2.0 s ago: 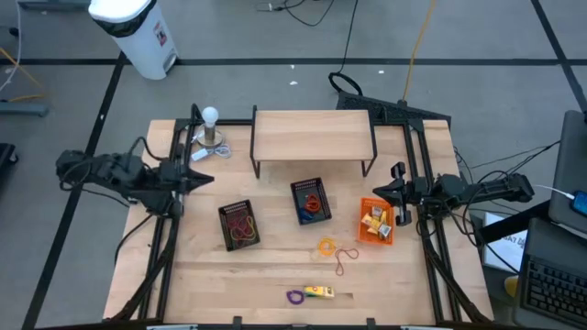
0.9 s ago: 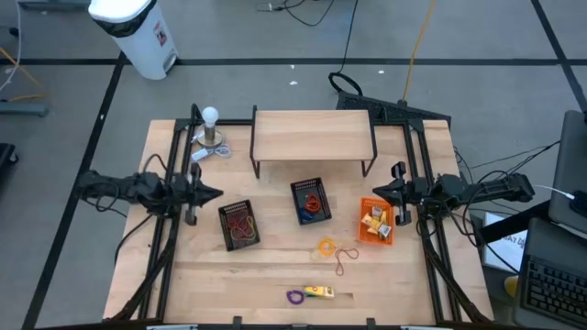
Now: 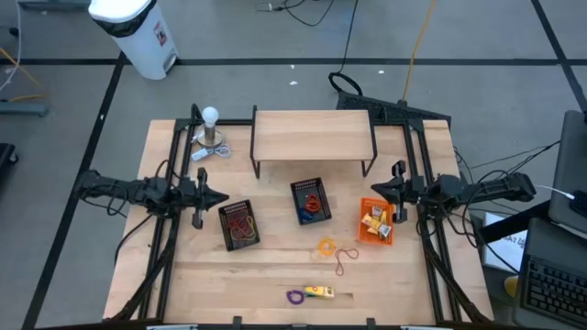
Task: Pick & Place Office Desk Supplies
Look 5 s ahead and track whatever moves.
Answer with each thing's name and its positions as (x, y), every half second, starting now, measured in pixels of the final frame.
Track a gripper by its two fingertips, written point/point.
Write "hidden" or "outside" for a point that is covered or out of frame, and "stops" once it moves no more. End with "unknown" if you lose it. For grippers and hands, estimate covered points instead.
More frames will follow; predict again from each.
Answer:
orange coil hair tie: (327, 247) (327, 247) (327, 247) (327, 247) (327, 247) (327, 247) (327, 246) (329, 245) (341, 237) (366, 204) (368, 199)
robot's left gripper: (229, 198)/(229, 198) (232, 198)/(232, 199) (232, 195)/(232, 196) (232, 195)/(232, 196) (232, 195)/(232, 196) (232, 195)/(232, 196) (232, 195)/(232, 196) (232, 195)/(232, 196) (232, 195)/(232, 196) (232, 191)/(232, 192) (231, 185)/(231, 186)
robot's right gripper: (371, 187)/(371, 187) (370, 187)/(370, 186) (342, 206)/(342, 206) (331, 246)/(330, 238) (328, 265)/(326, 257) (326, 257)/(324, 249) (329, 257)/(328, 251) (328, 261)/(328, 261) (340, 239)/(340, 239) (369, 205)/(369, 205) (372, 193)/(372, 193)

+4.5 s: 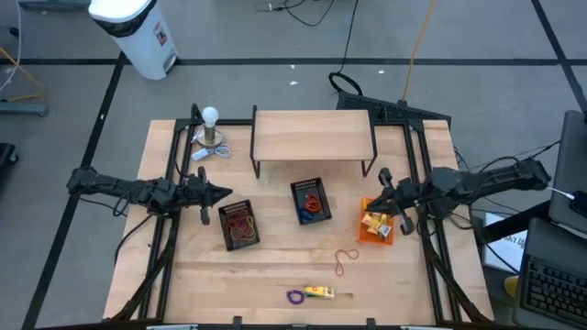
orange coil hair tie: (366, 204) (368, 199) (370, 193) (367, 195) (366, 194) (344, 191) (314, 202) (311, 204) hidden hidden (311, 204)
robot's right gripper: (367, 206)/(367, 206) (373, 193)/(373, 193) (369, 194)/(369, 194) (367, 197)/(366, 197) (366, 195)/(366, 195) (341, 192)/(341, 192) (312, 205)/(312, 205) (307, 208)/(307, 208) (307, 211)/(307, 211) (305, 211)/(306, 202) (320, 197)/(320, 196)

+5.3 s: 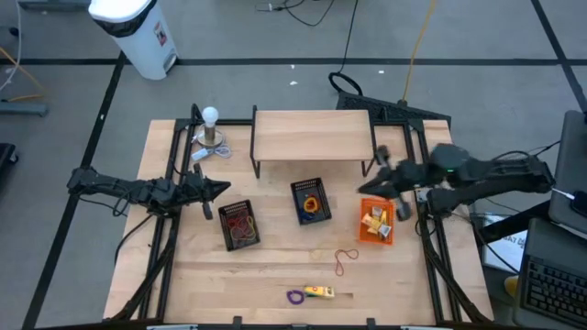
robot's right gripper: (360, 187)/(360, 187) (388, 181)/(388, 181) (386, 185)/(386, 185) (374, 194)/(374, 194) (371, 197)/(371, 197) (370, 202)/(370, 202) (349, 228)/(349, 226) (336, 272)/(334, 263) (325, 298)/(323, 280) (321, 303)/(319, 283) (321, 298)/(319, 280)

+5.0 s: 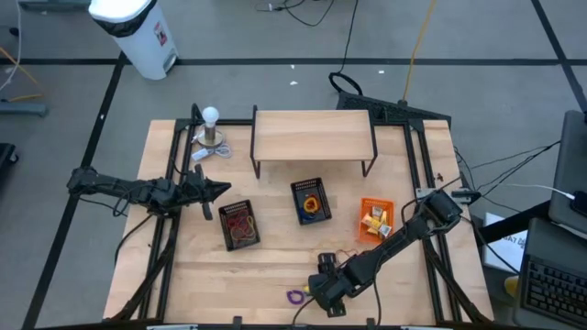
yellow glue bottle: (319, 291) (317, 289) (312, 288) (354, 238) (374, 214) (384, 200) (380, 204) (375, 208) (376, 207) (378, 195) (379, 194)
robot's right gripper: (321, 298)/(319, 280) (319, 290)/(318, 281) (315, 290)/(313, 282) (351, 243)/(349, 236) (374, 210)/(372, 204) (385, 202)/(384, 196) (378, 207)/(377, 201) (374, 211)/(373, 205) (375, 211)/(374, 206) (376, 194)/(377, 188) (381, 198)/(383, 193)

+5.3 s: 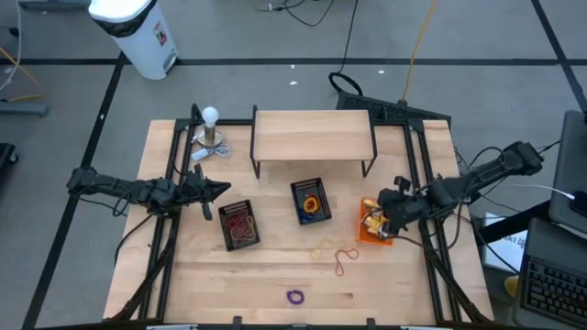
robot's left gripper: (231, 185)/(231, 185) (231, 185)/(231, 185) (231, 185)/(231, 186) (231, 184)/(231, 185) (231, 184)/(231, 185) (231, 184)/(231, 185) (231, 185)/(231, 186) (232, 190)/(232, 190) (236, 179)/(236, 180) (294, 210)/(294, 211) (318, 235)/(314, 247)
robot's right gripper: (377, 208)/(378, 203) (377, 214)/(379, 210) (376, 216)/(380, 207) (372, 218)/(373, 206) (383, 193)/(383, 193) (384, 195)/(384, 195) (375, 207)/(375, 206) stops

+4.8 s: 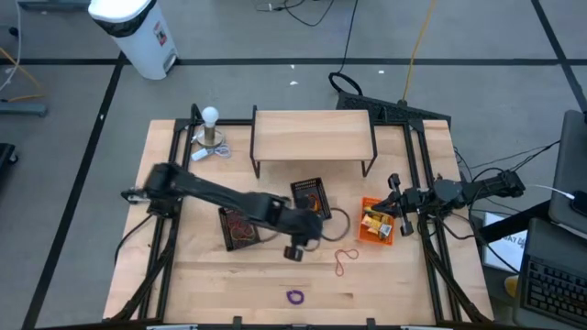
yellow rubber band: (323, 249) (323, 249) hidden hidden hidden hidden hidden hidden (238, 208) stops
robot's left gripper: (317, 228)/(315, 236) (313, 252)/(306, 264) (317, 250)/(310, 260) (313, 258)/(308, 263) (313, 257)/(312, 257) (319, 251)/(319, 251) (300, 238)/(300, 238) (261, 210)/(261, 210) (233, 202)/(233, 202) (231, 204)/(231, 204) (233, 208)/(233, 208)

